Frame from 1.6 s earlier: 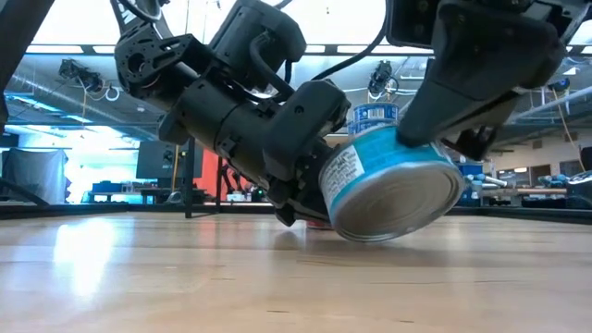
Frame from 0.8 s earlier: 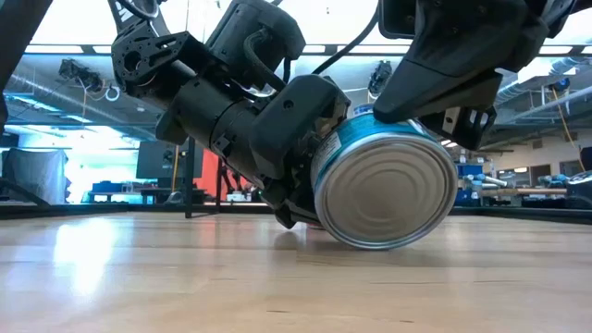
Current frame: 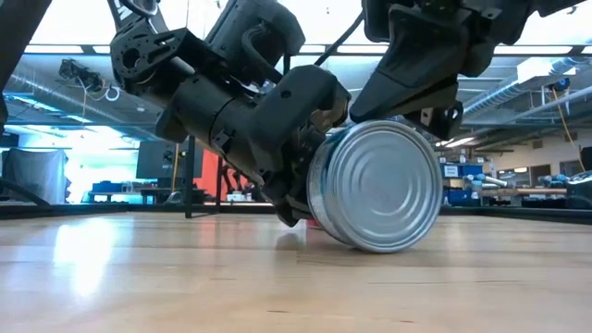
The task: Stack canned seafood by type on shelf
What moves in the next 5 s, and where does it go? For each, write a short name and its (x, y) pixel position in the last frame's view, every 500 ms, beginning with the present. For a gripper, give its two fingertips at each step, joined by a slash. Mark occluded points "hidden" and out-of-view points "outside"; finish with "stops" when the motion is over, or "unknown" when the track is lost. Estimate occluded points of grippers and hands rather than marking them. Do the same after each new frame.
teal seafood can: (376, 186) (374, 186) (372, 186) (368, 186) (360, 185) (353, 183) (351, 183) (335, 181) (347, 182) (362, 183) (360, 183)
robot's left gripper: (388, 228)/(388, 228) (356, 228)/(356, 228) (282, 185)/(282, 185) (294, 126)/(297, 106) (281, 79)/(292, 22) (287, 105)/(310, 57) (273, 133)/(312, 83) (260, 112)/(299, 56) (283, 124)/(326, 79) (295, 142)/(363, 90) (323, 145)/(384, 101)
robot's right gripper: (353, 121)/(353, 122) (354, 120)/(354, 121) (356, 118)/(356, 119) (344, 104)/(344, 105) (414, 47)/(413, 49) (576, 78)/(572, 81) (474, 135)/(472, 138) (346, 132)/(345, 134) (358, 89)/(358, 91) (386, 84)/(385, 87) (384, 85)/(384, 88)

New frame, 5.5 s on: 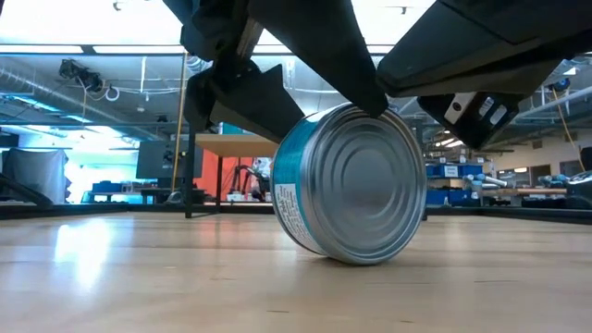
teal seafood can: (349, 183) (335, 179) (320, 174) (269, 121) (218, 68) (211, 39) (230, 50) (232, 83) (237, 99) (239, 105) (239, 109)
robot's left gripper: (325, 152)/(379, 109) (316, 160)/(341, 138) (308, 147)/(331, 123) (228, 81)/(238, 65) (195, 59)/(203, 52) (216, 18)/(220, 16) (232, 33)/(232, 38) (227, 80)/(226, 89) (235, 98)/(235, 107) (236, 102)/(235, 113) (233, 102)/(232, 113)
robot's right gripper: (385, 86)/(384, 89) (390, 84)/(389, 87) (399, 66)/(398, 70) (469, 39)/(467, 41) (407, 32)/(407, 33) (365, 52)/(365, 52) (356, 71)/(356, 71) (358, 77)/(358, 77) (349, 73)/(349, 74) stops

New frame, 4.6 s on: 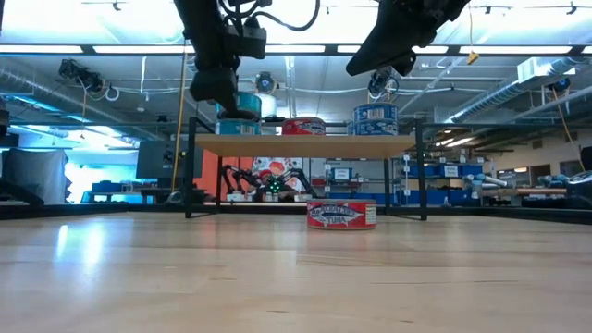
red tuna can: (341, 215) (341, 215) (341, 215) (341, 215) (341, 215) (341, 215) (341, 215) (341, 215) (341, 215) (335, 215) (327, 215)
robot's left gripper: (236, 102)/(234, 113) (233, 100)/(233, 111) (238, 104)/(239, 113) (239, 98)/(240, 107) (238, 96)/(241, 104) (243, 99)/(246, 102) (292, 72)/(292, 72) (285, 89)/(285, 89) (270, 137)/(270, 137) (280, 192)/(280, 192) (278, 199)/(278, 199)
robot's right gripper: (349, 72)/(349, 73) (349, 72)/(349, 72) (349, 72)/(349, 72) (349, 72)/(349, 72) (349, 72)/(349, 72) (349, 72)/(349, 72) (360, 78)/(360, 79) (381, 100)/(381, 100) (390, 166)/(390, 166) (386, 226)/(387, 226) (370, 206)/(370, 207)

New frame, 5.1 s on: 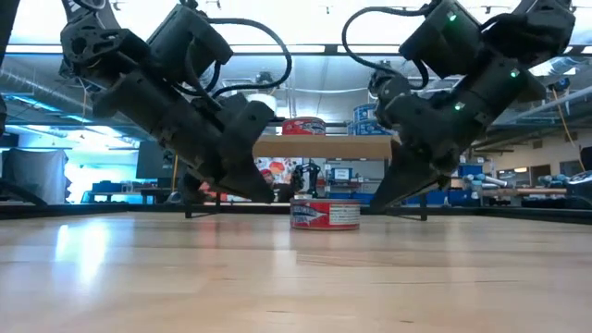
red tuna can: (325, 215) (326, 215) (324, 215) (308, 215) (304, 216) (312, 217) (317, 217) (321, 217) (322, 215) (318, 191) (320, 190)
robot's left gripper: (274, 199)/(274, 199) (281, 207)/(281, 207) (284, 204)/(284, 204) (289, 199)/(289, 199) (287, 211)/(288, 211) (281, 220)/(281, 220) (308, 226)/(308, 226) stops
robot's right gripper: (371, 207)/(372, 208) (352, 194)/(352, 195) (347, 169)/(347, 169) (339, 206)/(340, 206) (337, 163)/(337, 164) (351, 162)/(351, 163) (380, 188)/(380, 188) (379, 208)/(378, 208) (338, 222)/(338, 222) (322, 171)/(322, 171) (317, 154)/(317, 155)

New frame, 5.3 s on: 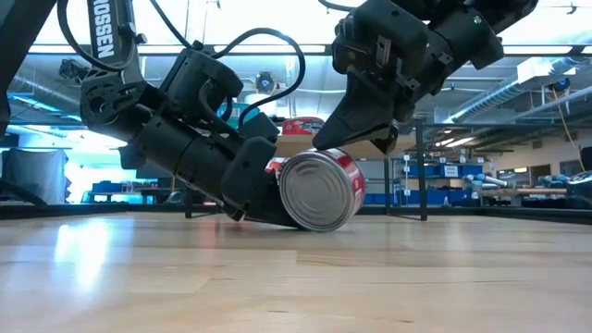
red tuna can: (322, 190) (324, 190) (328, 190) (333, 190) (337, 191) stops
robot's left gripper: (311, 225)/(311, 225) (311, 225)/(311, 225) (311, 226)/(311, 225) (311, 226)/(311, 226) (309, 228)/(309, 228) (308, 229)/(309, 229) (275, 228)/(275, 228) (252, 156)/(252, 155) (254, 120)/(254, 119) (248, 120)/(248, 119) (246, 118)/(246, 117)
robot's right gripper: (315, 150)/(315, 150) (317, 152)/(317, 153) (321, 144)/(321, 144) (322, 143)/(323, 144) (332, 146)/(333, 147) (323, 120)/(325, 124) (352, 101)/(359, 117) (348, 58)/(358, 81) (351, 77)/(364, 102) (335, 125)/(354, 139) (331, 167)/(348, 168)

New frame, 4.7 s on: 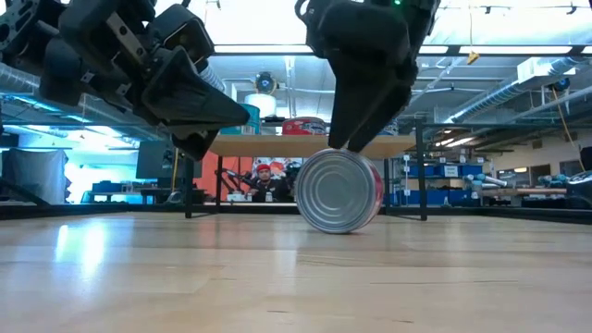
red tuna can: (339, 191) (339, 191) (327, 110) (311, 92) (302, 86) (304, 98) (305, 106) (305, 113) stops
robot's left gripper: (246, 118)/(246, 117) (246, 119)/(245, 118) (246, 126)/(245, 125) (247, 129)/(247, 128) (246, 135)/(245, 134) (243, 141)/(242, 141) (243, 141)/(243, 140) (242, 140)/(241, 140) (241, 140)/(241, 140) (240, 140)/(240, 139) (246, 128)/(245, 127)
robot's right gripper: (334, 146)/(352, 153) (334, 164)/(344, 165) (333, 91)/(336, 92) (315, 68)/(317, 59) (304, 86)/(305, 76) (309, 100)/(309, 88) (307, 105)/(309, 94) (309, 113)/(316, 105) (305, 109)/(313, 103) (303, 107)/(310, 102) (290, 82)/(292, 83)

